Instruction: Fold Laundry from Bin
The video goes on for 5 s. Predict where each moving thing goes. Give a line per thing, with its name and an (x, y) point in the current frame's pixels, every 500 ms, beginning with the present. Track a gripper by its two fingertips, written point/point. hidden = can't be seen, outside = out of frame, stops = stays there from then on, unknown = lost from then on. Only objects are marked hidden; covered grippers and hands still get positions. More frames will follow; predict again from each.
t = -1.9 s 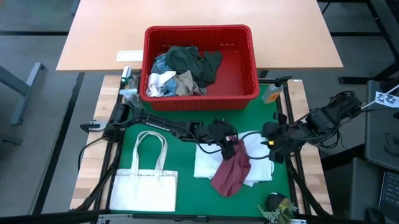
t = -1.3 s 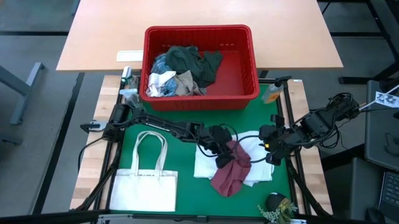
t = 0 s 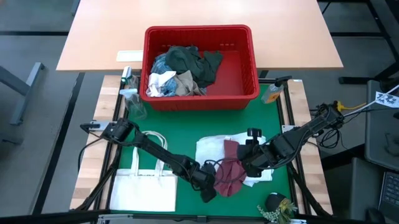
maroon garment: (231, 170) (231, 170) (231, 170) (231, 170) (231, 170) (231, 170) (229, 171) (227, 173) (225, 182) (228, 178) (232, 172)
robot's left gripper: (208, 183)/(211, 189) (212, 180)/(215, 186) (214, 185)/(215, 187) (214, 186)/(214, 187) (213, 186)/(214, 187) (214, 185)/(215, 185) (214, 186)/(214, 186) (200, 171)/(200, 171) (193, 185)/(193, 185) (200, 175)/(200, 175) (202, 163)/(202, 163)
robot's right gripper: (243, 155)/(243, 148) (241, 155)/(242, 149) (232, 158)/(232, 152) (230, 161)/(229, 155) (231, 159)/(230, 154) (232, 158)/(232, 156) (241, 157)/(241, 157) (243, 165)/(243, 165) (253, 181)/(253, 181) (253, 171)/(253, 171) (262, 166)/(262, 166)

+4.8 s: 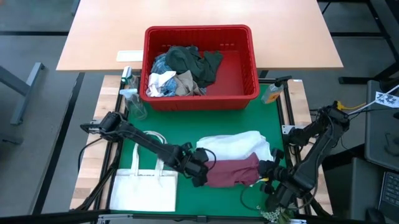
maroon garment: (231, 172) (233, 172) (235, 173) (236, 174) (236, 174) (236, 174) (236, 174) (236, 175) (235, 176) (233, 179) (230, 182)
robot's left gripper: (201, 164)/(201, 164) (201, 164)/(201, 164) (201, 164)/(201, 164) (202, 164)/(202, 164) (202, 164)/(202, 164) (202, 164)/(202, 164) (201, 166)/(201, 166) (201, 166)/(201, 166) (201, 166)/(201, 166) (198, 172)/(198, 172) (191, 185)/(191, 185)
robot's right gripper: (259, 166)/(259, 166) (266, 172)/(266, 172) (278, 177)/(280, 170) (264, 168)/(262, 160) (259, 164)/(257, 157) (255, 166)/(252, 159) (254, 166)/(251, 159) (261, 174)/(258, 168) (259, 171)/(257, 167) (255, 179)/(255, 178) (265, 195)/(265, 195)

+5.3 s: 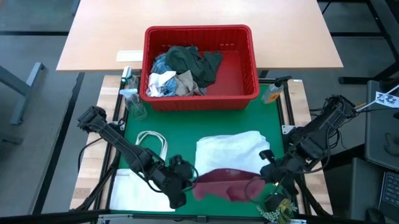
maroon garment: (228, 184) (228, 185) (232, 182) (238, 173) (239, 171) (240, 171) (241, 171) (242, 170) (241, 169) (239, 167) (236, 165)
folded white garment: (234, 158) (234, 158) (234, 158) (236, 157) (236, 156) (237, 155) (238, 154) (238, 153) (237, 153) (233, 152) (226, 151)
robot's left gripper: (192, 185)/(192, 185) (189, 192)/(189, 192) (201, 175)/(201, 175) (204, 156)/(204, 156) (202, 157)/(203, 160) (210, 164)/(211, 170) (226, 182)/(226, 189) (222, 176)/(221, 183) (210, 169)/(210, 174) (199, 162)/(199, 165) (193, 159)/(193, 161)
robot's right gripper: (267, 183)/(266, 183) (267, 189)/(266, 188) (268, 169)/(268, 169) (273, 157)/(273, 157) (272, 155)/(272, 155) (273, 158)/(271, 152) (281, 159)/(278, 152) (283, 159)/(280, 151) (283, 157)/(280, 150) (282, 158)/(279, 151) (272, 160)/(270, 152)

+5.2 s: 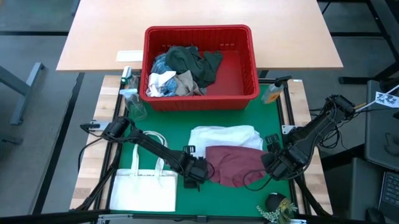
robot's left gripper: (195, 165)/(195, 167) (212, 185)/(212, 192) (224, 184)/(222, 191) (222, 178)/(221, 185) (222, 184)/(222, 184) (231, 188)/(231, 188) (233, 186)/(233, 186) (229, 192)/(229, 192) (231, 188)/(231, 188) (233, 170)/(233, 170) (225, 155)/(225, 155)
robot's right gripper: (271, 158)/(269, 151) (271, 159)/(268, 151) (268, 161)/(266, 154) (269, 162)/(266, 154) (270, 163)/(267, 156) (268, 173)/(264, 165) (259, 189)/(256, 180) (251, 193)/(249, 185) (257, 194)/(254, 186) (260, 182)/(257, 173) (259, 174)/(257, 166)

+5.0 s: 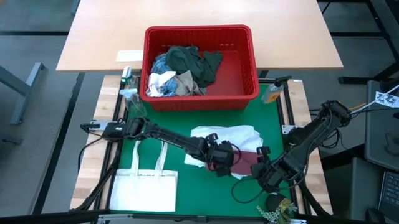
robot's left gripper: (225, 155)/(225, 155) (223, 153)/(223, 153) (225, 160)/(225, 160) (232, 171)/(232, 171) (232, 173)/(232, 173) (232, 173)/(232, 173) (232, 173)/(232, 173) (233, 170)/(233, 170) (233, 160)/(233, 160) (231, 154)/(231, 156) (232, 151)/(234, 159)
robot's right gripper: (259, 174)/(257, 166) (251, 174)/(250, 166) (247, 169)/(246, 161) (250, 180)/(247, 173) (250, 180)/(248, 173) (247, 183)/(245, 177) (246, 180)/(246, 179) (251, 169)/(251, 169) (252, 158)/(252, 158) stops

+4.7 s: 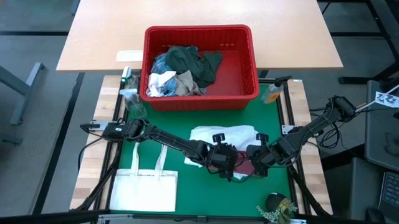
robot's left gripper: (232, 150)/(233, 155) (231, 158)/(232, 165) (218, 164)/(219, 170) (216, 165)/(217, 171) (213, 169)/(214, 169) (210, 179)/(210, 179) (208, 173)/(208, 176) (206, 167)/(207, 174) (222, 174)/(224, 181) (233, 178)/(233, 185) (232, 176)/(232, 183)
robot's right gripper: (251, 156)/(251, 156) (251, 156)/(251, 156) (251, 156)/(251, 156) (251, 156)/(251, 156) (253, 159)/(253, 159) (255, 166)/(255, 165) stops

